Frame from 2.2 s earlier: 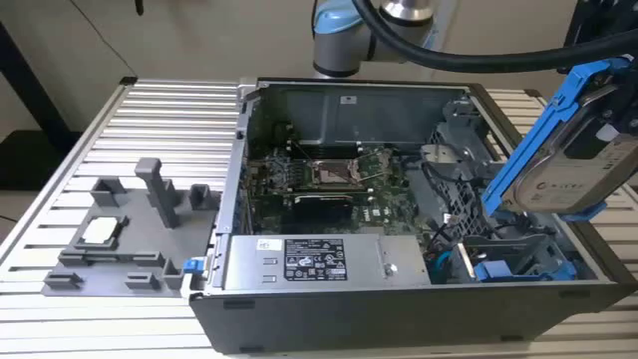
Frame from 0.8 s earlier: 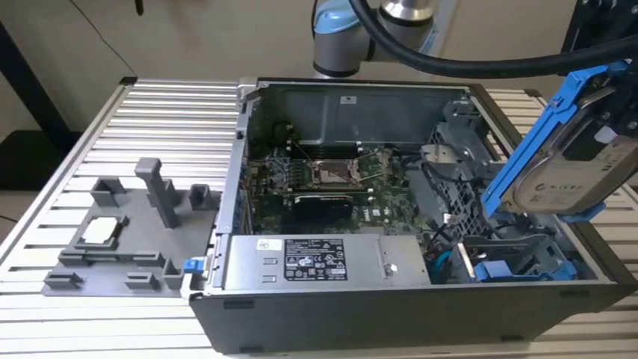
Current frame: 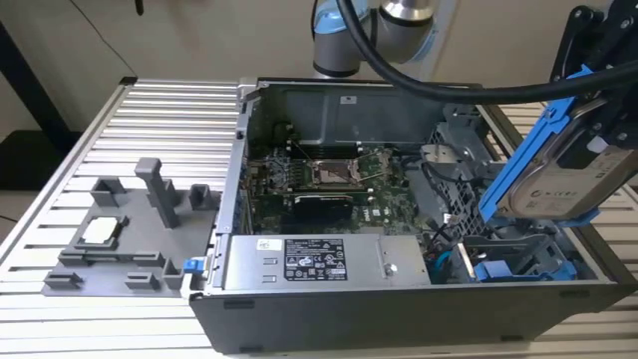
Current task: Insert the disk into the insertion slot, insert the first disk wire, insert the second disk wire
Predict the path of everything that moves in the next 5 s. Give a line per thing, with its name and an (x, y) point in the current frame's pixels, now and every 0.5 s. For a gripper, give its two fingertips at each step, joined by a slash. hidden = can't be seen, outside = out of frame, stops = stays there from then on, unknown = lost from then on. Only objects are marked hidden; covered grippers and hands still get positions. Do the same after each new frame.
hard disk in blue caddy: (576, 155) (574, 158) (573, 160) (573, 160) (571, 163) (568, 167) (564, 175) (560, 182) (556, 189) (553, 194) (550, 199)
gripper: (554, 145)/(569, 163) (551, 149)/(566, 167) (550, 150)/(566, 167) (550, 150)/(566, 167) (550, 151)/(565, 169) (546, 156)/(560, 174) (541, 163)/(555, 181) (538, 171)/(551, 190) (534, 177)/(547, 196) (533, 182)/(546, 201) (532, 186)/(544, 205)

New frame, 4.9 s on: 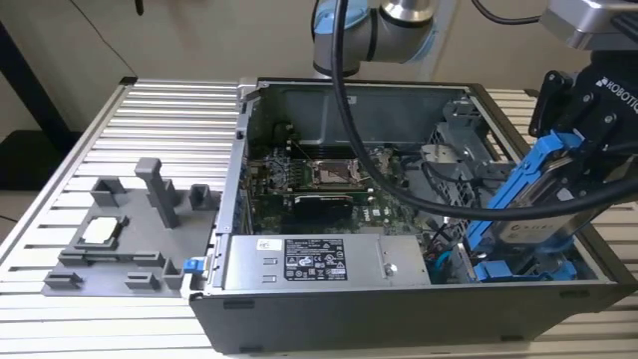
hard disk in blue caddy: (550, 198) (547, 203) (546, 206) (544, 209) (544, 211) (541, 215) (537, 220) (533, 225) (529, 230) (526, 235) (525, 236)
gripper: (532, 186)/(545, 204) (529, 190)/(542, 208) (527, 193)/(539, 211) (527, 195)/(539, 213) (527, 197)/(539, 215) (525, 200)/(537, 218) (521, 205)/(533, 223) (517, 210)/(528, 228) (513, 215)/(524, 233) (509, 220)/(519, 237) (508, 221)/(519, 238)

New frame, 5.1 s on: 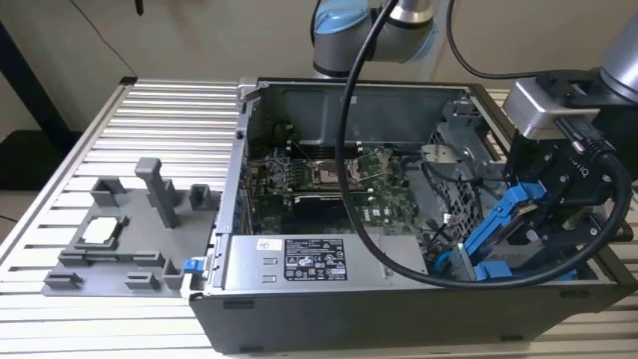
hard disk in blue caddy: (524, 236) (504, 261) (491, 276) stops
gripper: (508, 221)/(519, 238) (507, 217)/(521, 241) (513, 210)/(527, 234) (519, 202)/(534, 226) (520, 196)/(535, 220) (522, 192)/(537, 216) (526, 186)/(541, 210) (528, 180)/(543, 204) (529, 178)/(543, 201) (526, 175)/(541, 198) (522, 172)/(537, 195)

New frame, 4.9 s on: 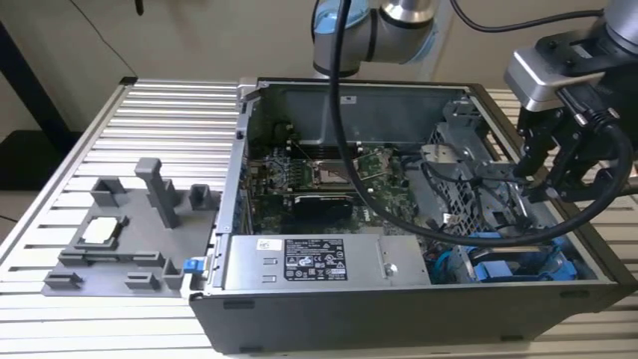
gripper: (523, 173)/(538, 195) (522, 172)/(538, 194) (528, 172)/(544, 194) (527, 172)/(543, 195) (526, 173)/(542, 195) (529, 179)/(537, 190) (531, 181)/(535, 188) (531, 181)/(536, 188) (534, 188)/(539, 195) (538, 193)/(543, 199) (536, 194)/(542, 201)

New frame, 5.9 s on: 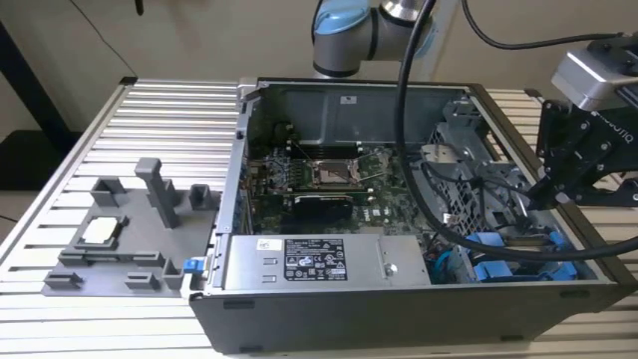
gripper: (538, 196)/(544, 203) (538, 198)/(543, 205) (538, 201)/(542, 208) (538, 206)/(543, 213) (539, 210)/(543, 217) (539, 212)/(543, 219) (538, 214)/(542, 221) (538, 216)/(542, 223) (537, 219)/(541, 226) stops

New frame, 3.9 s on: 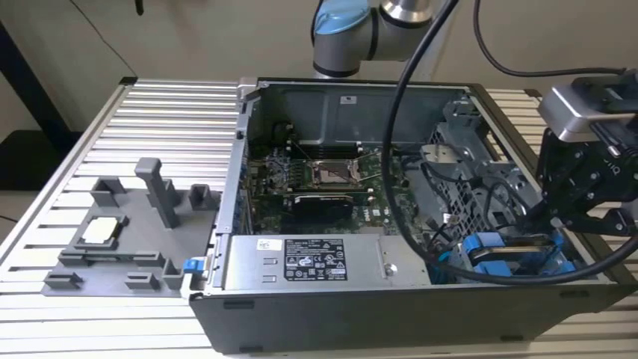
gripper: (537, 218)/(541, 225) (536, 221)/(540, 228) (536, 222)/(540, 229) (536, 224)/(540, 231) (535, 225)/(539, 232) (532, 228)/(536, 235) (530, 231)/(534, 238) (528, 235)/(532, 241) (526, 236)/(530, 244) (531, 227)/(537, 239) (541, 216)/(548, 228)

